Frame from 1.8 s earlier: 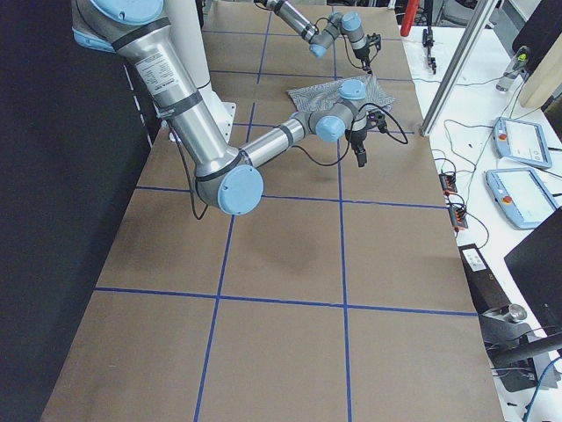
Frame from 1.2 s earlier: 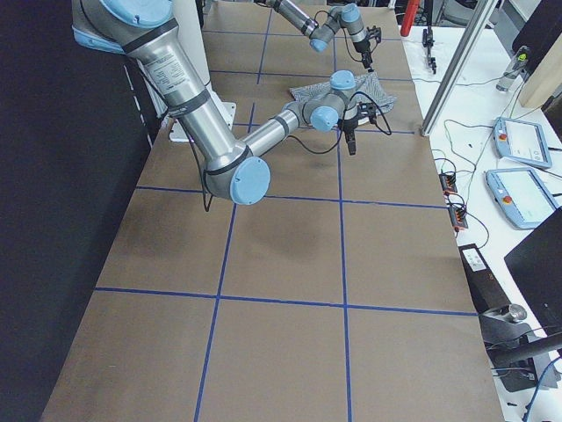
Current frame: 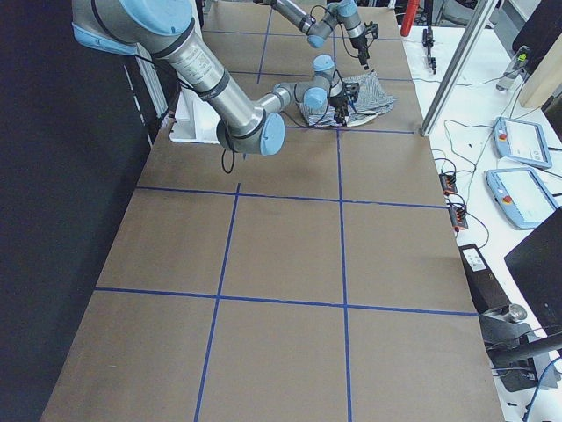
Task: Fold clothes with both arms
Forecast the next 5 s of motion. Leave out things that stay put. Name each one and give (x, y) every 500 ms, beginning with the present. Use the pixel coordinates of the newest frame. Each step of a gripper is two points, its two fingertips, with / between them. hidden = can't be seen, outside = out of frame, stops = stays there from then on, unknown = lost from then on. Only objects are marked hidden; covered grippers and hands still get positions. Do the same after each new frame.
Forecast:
blue and white striped shirt: (343, 100) (343, 101) (340, 106) (335, 113) (330, 120) (327, 123) stops
robot's right gripper: (347, 115)/(345, 125) (347, 121)/(345, 127) (347, 124)/(346, 124) (340, 129)/(340, 130) (317, 140)/(317, 140) (309, 144)/(309, 144) (309, 144)/(309, 145) (310, 146)/(310, 147) (311, 141)/(310, 148) (302, 127)/(303, 140) (289, 119)/(292, 131)

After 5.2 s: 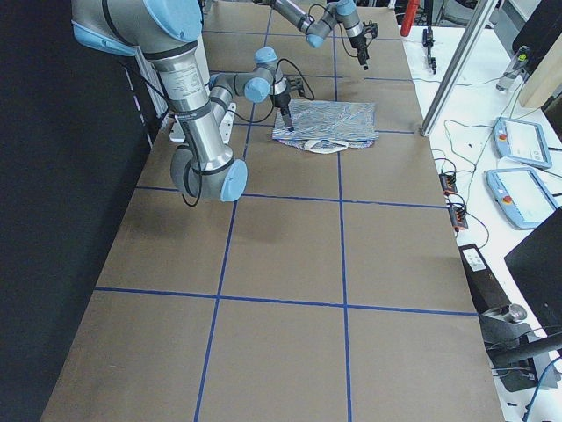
robot's right gripper: (286, 119)/(288, 130) (281, 126)/(283, 132) (280, 132)/(282, 135) (282, 134)/(282, 135) (282, 135)/(282, 135) (280, 142)/(280, 142) (278, 141)/(280, 145) (280, 130)/(286, 139) (287, 137)/(290, 141) stops

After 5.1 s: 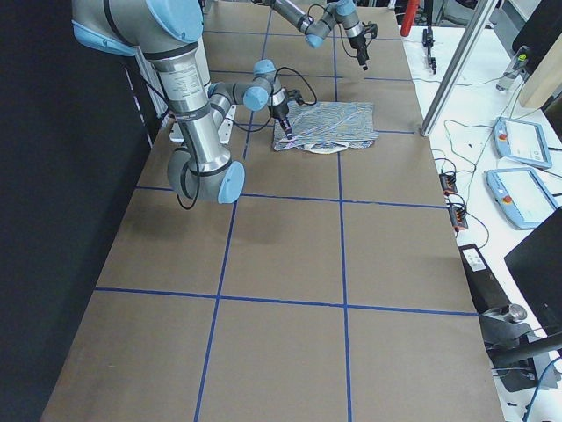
robot's right gripper: (290, 139)/(290, 139) (289, 145)/(289, 145) (288, 141)/(291, 147) (301, 128)/(307, 138) (315, 130)/(319, 136) (317, 136)/(318, 138) (317, 136)/(318, 138) (317, 137)/(317, 137) (316, 136)/(316, 136) (312, 145)/(312, 145) (313, 147)/(314, 149)

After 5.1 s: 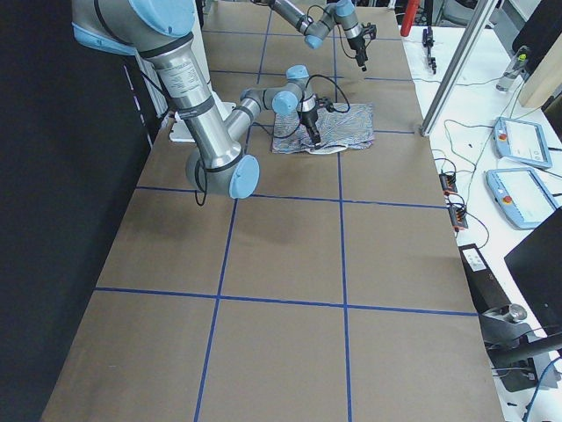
robot's right gripper: (313, 146)/(316, 149) (330, 133)/(336, 142) (336, 138)/(343, 146) (335, 141)/(343, 149) (346, 152)/(354, 159) (359, 165)/(369, 172) (362, 138)/(370, 147) (362, 125)/(366, 134) (362, 125)/(364, 133) (364, 132)/(366, 139) (368, 136)/(372, 142)

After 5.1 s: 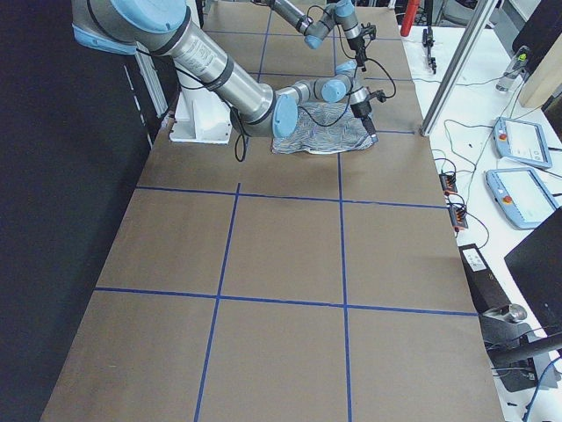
robot's left gripper: (366, 63)/(364, 73) (366, 63)/(364, 73) (365, 64)/(363, 73) (352, 67)/(352, 73) (322, 76)/(322, 81) (292, 92)/(294, 96) (284, 100)/(287, 103) (283, 101)/(286, 104) (281, 103)/(283, 106) stops
robot's right gripper: (370, 136)/(373, 142) (380, 149)/(386, 154) (377, 138)/(384, 146) (350, 135)/(355, 147) (311, 130)/(313, 145) (295, 125)/(295, 143) stops

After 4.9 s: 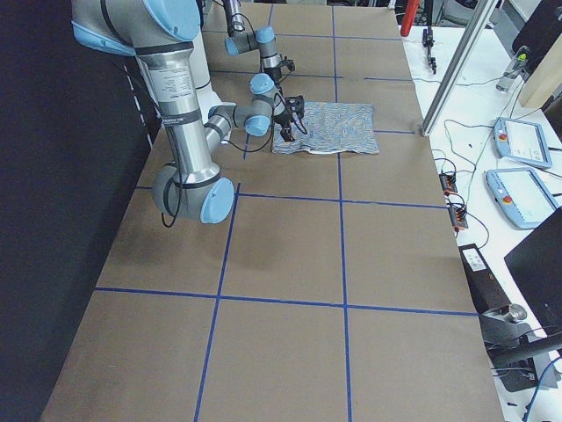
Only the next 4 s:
robot's right gripper: (294, 123)/(293, 140) (291, 124)/(290, 141) (289, 128)/(284, 139) (288, 132)/(280, 141) (286, 132)/(278, 140) (286, 137)/(278, 144) (285, 138)/(279, 145) (283, 140)/(281, 142) (283, 139)/(282, 140)

